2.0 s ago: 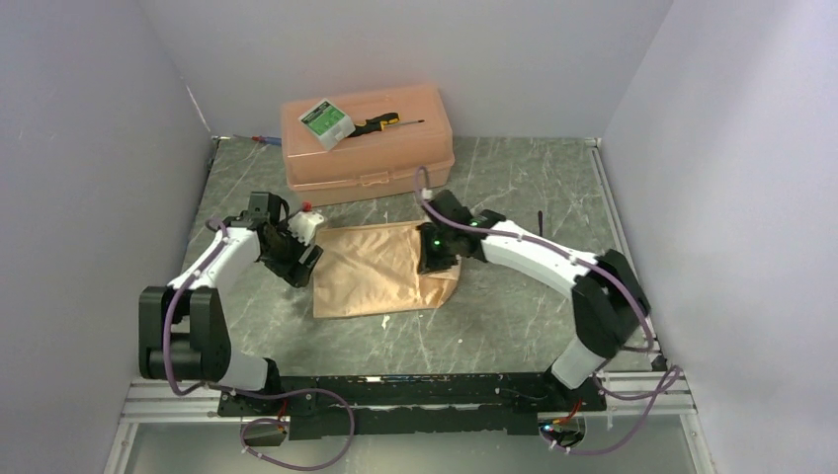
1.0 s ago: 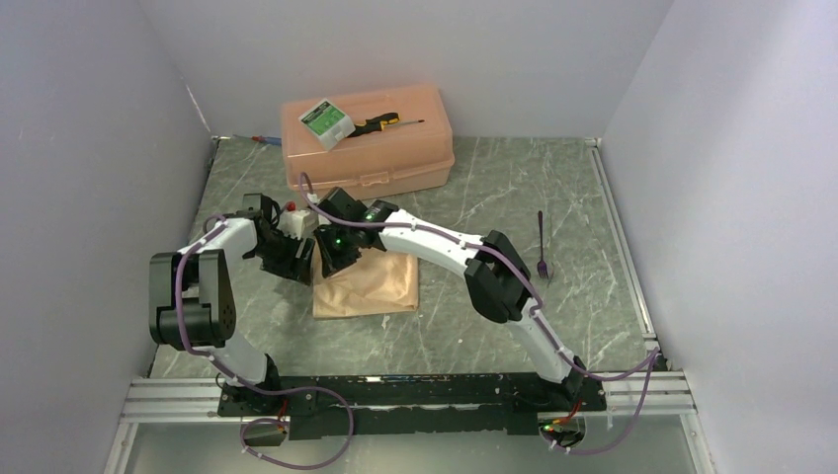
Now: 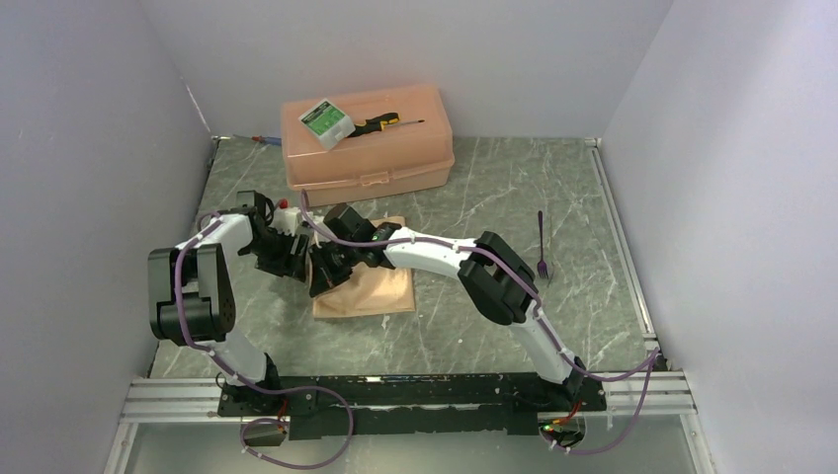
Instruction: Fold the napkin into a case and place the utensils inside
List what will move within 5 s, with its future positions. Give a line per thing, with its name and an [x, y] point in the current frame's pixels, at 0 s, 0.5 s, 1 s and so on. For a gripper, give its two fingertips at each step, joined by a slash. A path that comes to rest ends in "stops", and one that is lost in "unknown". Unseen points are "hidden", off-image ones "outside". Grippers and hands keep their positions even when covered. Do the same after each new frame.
peach satin napkin: [364, 268] [363, 268] [363, 268] [363, 268] [363, 268] [363, 268] [363, 268] [370, 270] [410, 278] stops
robot's left gripper: [283, 275]/[304, 279] [274, 265]/[296, 270] [294, 273]/[313, 280] [308, 300]/[320, 316] [308, 298]/[319, 316] [308, 298]/[316, 314] [306, 296]/[314, 312] [307, 296]/[315, 312] [347, 280]/[351, 297] [353, 267]/[357, 293] [346, 240]/[354, 271]
robot's right gripper: [312, 295]/[313, 295] [306, 299]/[326, 289] [393, 212]/[418, 208] [403, 219]/[404, 219] [403, 228]/[403, 228] [407, 220]/[424, 222] [398, 226]/[410, 229] [413, 235]/[413, 235] [465, 261]/[465, 261] [474, 266]/[481, 269] [445, 217]/[474, 219]

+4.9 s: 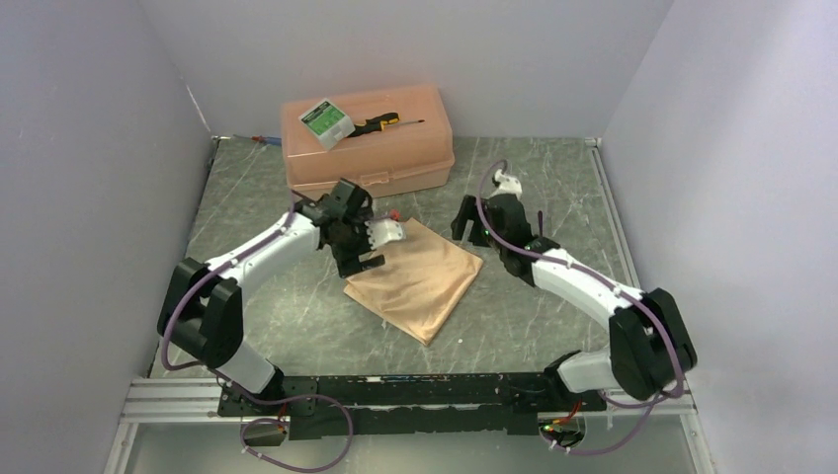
robot's left gripper: [350, 240]/[358, 272] [346, 254]/[360, 274] [339, 272]/[352, 290] [339, 272]/[352, 290] [339, 272]/[352, 290] [339, 272]/[352, 290] [339, 272]/[352, 290] [339, 272]/[351, 289] [336, 271]/[350, 291] [333, 274]/[348, 297] [337, 266]/[349, 292]
robot's right gripper: [453, 223]/[482, 228] [410, 224]/[432, 217] [402, 223]/[422, 216] [403, 222]/[413, 218] [407, 219]/[409, 218] [412, 217]/[412, 217] [422, 251]/[422, 251] [427, 285]/[427, 285] [430, 310]/[430, 310] [428, 318]/[429, 318] [430, 328]/[440, 320]

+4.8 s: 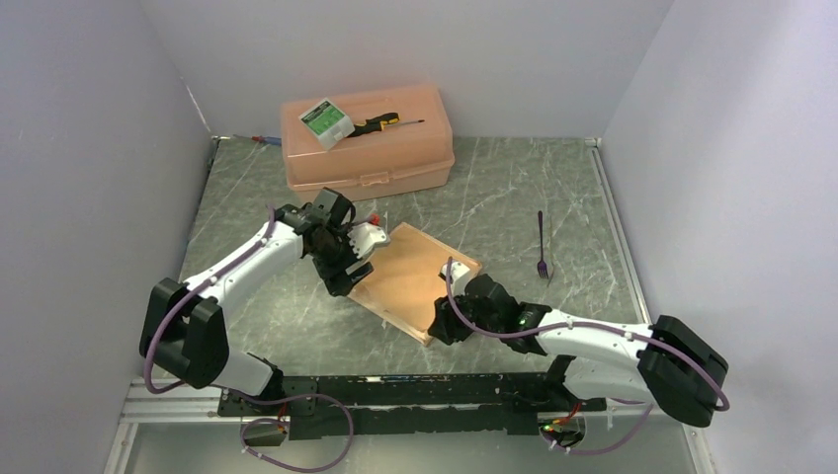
robot's left gripper: [335, 267]/[347, 294] [346, 261]/[358, 282] [351, 255]/[364, 274] [347, 265]/[361, 285] [348, 262]/[360, 285] [353, 249]/[368, 271] [353, 273]/[361, 289] stops
robot's right gripper: [429, 330]/[439, 322] [431, 317]/[433, 316] [432, 325]/[432, 325] [435, 330]/[436, 330] [423, 307]/[423, 307] [429, 320]/[429, 320] [454, 273]/[454, 273] [464, 279]/[464, 279] [466, 267]/[466, 267] [468, 270]/[468, 270] [462, 253]/[462, 254]

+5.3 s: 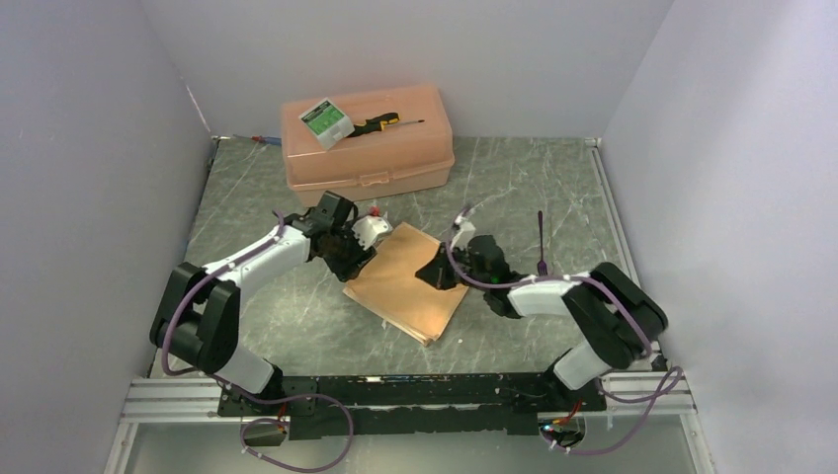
robot's left gripper: [348, 263]/[357, 277] [326, 266]/[336, 274] [315, 261]/[326, 269] [321, 262]/[333, 270] [342, 268]/[353, 278] [358, 266]/[367, 276] [352, 271]/[359, 282] [353, 275]/[364, 290] [323, 251]/[338, 269] [316, 248]/[331, 267] [320, 243]/[333, 265]
robot's right gripper: [415, 273]/[416, 273] [360, 279]/[360, 279] [354, 285]/[354, 285] [354, 275]/[355, 275] [371, 294]/[371, 294] [388, 274]/[389, 274] [420, 285]/[421, 285] [411, 275]/[422, 270] [407, 336]/[432, 307] [411, 347]/[428, 318] [414, 346]/[426, 323]

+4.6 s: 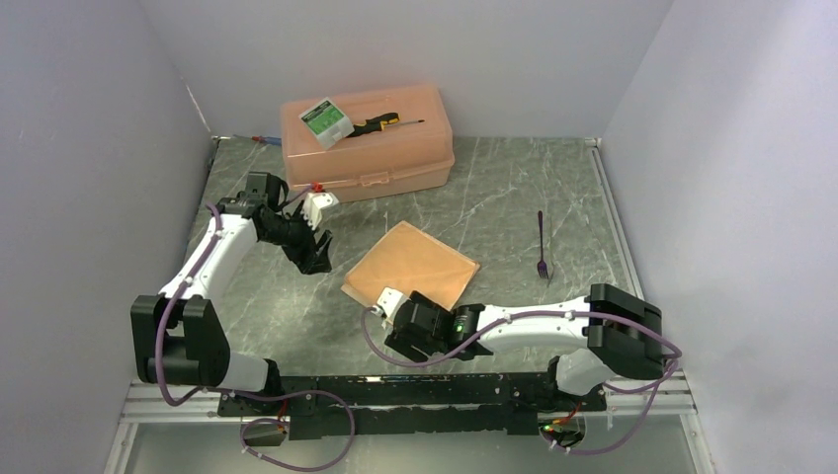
robot's left gripper: [317, 248]/[331, 269] [320, 238]/[333, 261] [324, 251]/[330, 278] [345, 275]/[340, 306] [352, 270]/[345, 298] [359, 272]/[350, 296] [368, 281]/[358, 303] [371, 274]/[361, 295] [371, 275]/[359, 298] [367, 283]/[364, 289] [364, 288]/[363, 289]
robot's right gripper: [411, 346]/[427, 319] [409, 345]/[422, 322] [408, 343]/[422, 321] [414, 336]/[418, 331] [423, 328]/[427, 324] [425, 323]/[427, 321] [425, 320]/[426, 319] [428, 316]/[428, 315] [431, 307]/[432, 306] [431, 308]/[432, 307] [416, 334]/[438, 309]

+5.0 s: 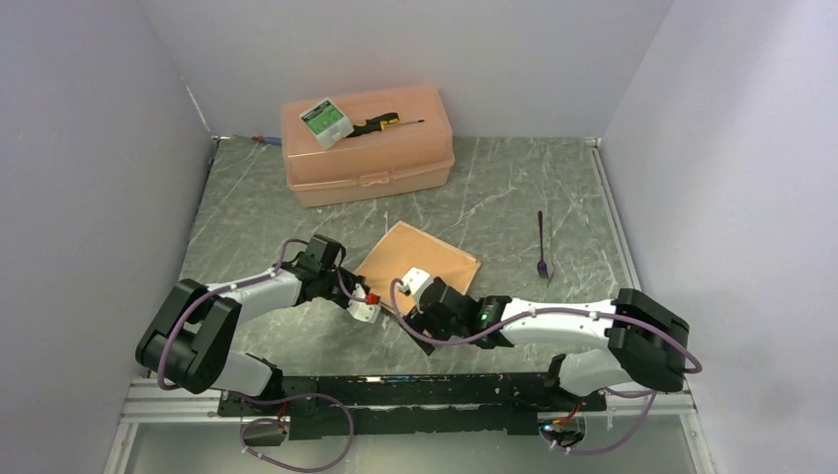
peach satin napkin: [416, 272] [413, 272] [410, 272] [400, 283] [378, 326] [376, 353] [382, 330] [384, 300] stops
robot's left gripper: [364, 288]/[363, 289] [360, 293]/[360, 293] [356, 295]/[356, 295] [353, 276]/[353, 276] [321, 337]/[321, 337] [321, 334]/[321, 334] [351, 270]/[351, 271] [358, 249]/[360, 255] [352, 228]/[364, 245] [347, 227]/[362, 246] [330, 230]/[346, 247]
robot's right gripper: [416, 337]/[438, 310] [416, 336]/[433, 309] [420, 331]/[427, 318] [417, 303]/[417, 302] [407, 360]/[407, 360] [414, 330]/[414, 330] [423, 292]/[423, 292] [429, 272]/[440, 269] [439, 238]/[464, 234] [427, 268]/[443, 271] [426, 263]/[439, 266]

